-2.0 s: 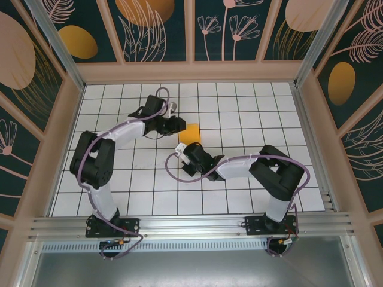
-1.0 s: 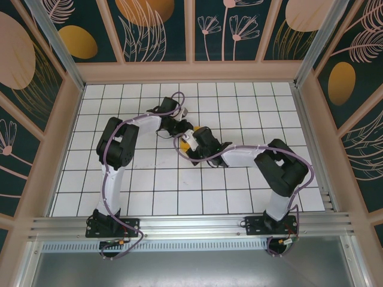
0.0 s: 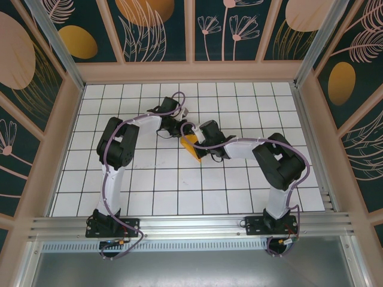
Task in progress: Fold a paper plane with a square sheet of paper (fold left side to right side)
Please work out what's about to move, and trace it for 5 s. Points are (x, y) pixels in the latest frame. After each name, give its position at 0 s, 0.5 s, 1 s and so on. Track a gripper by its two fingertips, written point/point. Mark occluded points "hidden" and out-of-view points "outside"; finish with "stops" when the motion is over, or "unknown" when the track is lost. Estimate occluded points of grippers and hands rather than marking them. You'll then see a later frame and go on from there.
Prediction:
robot's left gripper: (190, 134)/(193, 133) (190, 134)/(193, 133) (190, 134)/(193, 133) (189, 131)/(194, 130) (180, 135)/(184, 133) (188, 138)/(191, 136) (187, 143)/(191, 142) stops
robot's right gripper: (196, 147)/(196, 146) (198, 147)/(198, 147) (198, 147)/(198, 147) (198, 147)/(198, 147) (198, 147)/(198, 147) (198, 147)/(198, 147) (198, 147)/(198, 147) (198, 147)/(198, 147) (197, 140)/(202, 139) (190, 153)/(194, 152) (191, 156)/(195, 155)

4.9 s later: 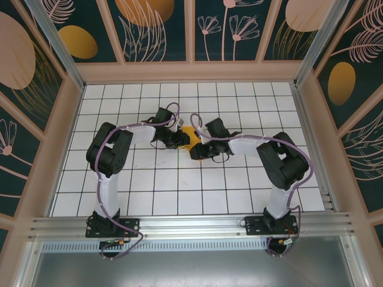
robot's left gripper: (187, 145)/(190, 144) (187, 145)/(190, 144) (187, 145)/(190, 144) (187, 145)/(190, 144) (186, 144)/(190, 142) (193, 150)/(197, 149) (195, 154)/(199, 153) (194, 153)/(198, 152) (189, 144)/(193, 143) (178, 133)/(185, 131) (167, 131)/(175, 128)
robot's right gripper: (191, 156)/(195, 155) (191, 158)/(195, 157) (194, 160)/(196, 160) (199, 162)/(199, 162) (199, 162)/(200, 162) (199, 162)/(200, 162) (199, 162)/(200, 162) (200, 162)/(200, 162) (199, 161)/(200, 162) (199, 161)/(199, 161) (200, 155)/(204, 155)

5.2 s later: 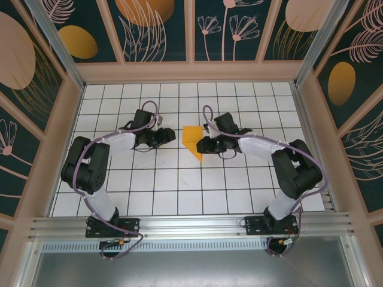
robot's left gripper: (167, 141)/(175, 138) (174, 146)/(182, 142) (180, 142)/(187, 138) (180, 143)/(187, 139) (181, 144)/(189, 140) (184, 144)/(191, 140) (187, 143)/(191, 141) stops
robot's right gripper: (197, 149)/(201, 149) (197, 146)/(201, 146) (200, 147)/(204, 147) (200, 146)/(203, 146) (203, 146)/(203, 146) (203, 145)/(203, 145) (203, 145)/(204, 145) (205, 140)/(213, 139) (193, 153)/(202, 148) (194, 154)/(203, 150) (196, 153)/(202, 150)

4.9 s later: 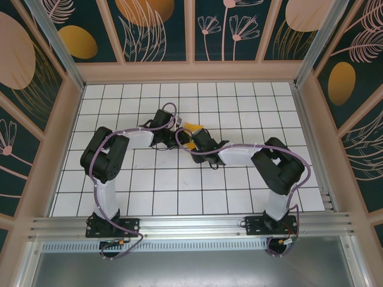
robot's left gripper: (189, 142)/(190, 141) (188, 137)/(192, 135) (176, 130)/(183, 126) (187, 142)/(192, 139) (190, 141)/(195, 139) stops
robot's right gripper: (196, 153)/(202, 150) (198, 152)/(200, 151) (198, 152)/(199, 152) (199, 151)/(200, 151) (199, 152)/(200, 152) (199, 151)/(200, 151) (198, 148)/(203, 149) (200, 134)/(204, 136) (200, 139)/(201, 140) (202, 141)/(202, 141) (202, 141)/(203, 141)

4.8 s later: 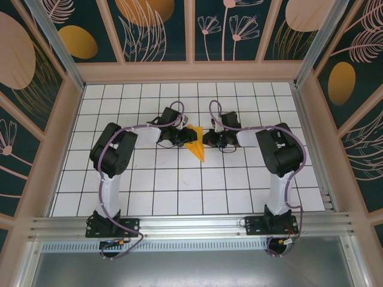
robot's right gripper: (202, 141)/(202, 141) (203, 141)/(203, 141) (203, 141)/(203, 142) (203, 141)/(203, 142) (203, 142)/(203, 142) (202, 141)/(203, 141) (205, 139)/(207, 140) (195, 149)/(196, 150) (197, 152)/(199, 153) (198, 154)/(199, 154) (198, 155)/(200, 155)

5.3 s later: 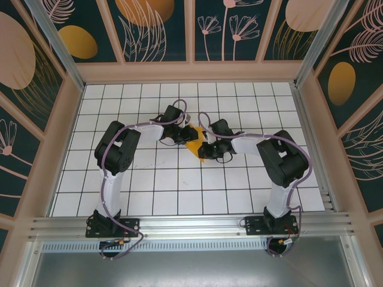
robot's left gripper: (194, 140)/(197, 138) (194, 140)/(197, 138) (194, 140)/(197, 139) (194, 140)/(198, 138) (194, 139)/(199, 137) (195, 136)/(200, 133) (192, 125)/(197, 123) (179, 121)/(184, 118) (195, 141)/(200, 139) (199, 147)/(203, 145) (200, 146)/(204, 144)
robot's right gripper: (199, 156)/(200, 156) (202, 160)/(203, 160) (206, 161)/(207, 161) (199, 153)/(200, 153) (201, 157)/(202, 157) stops

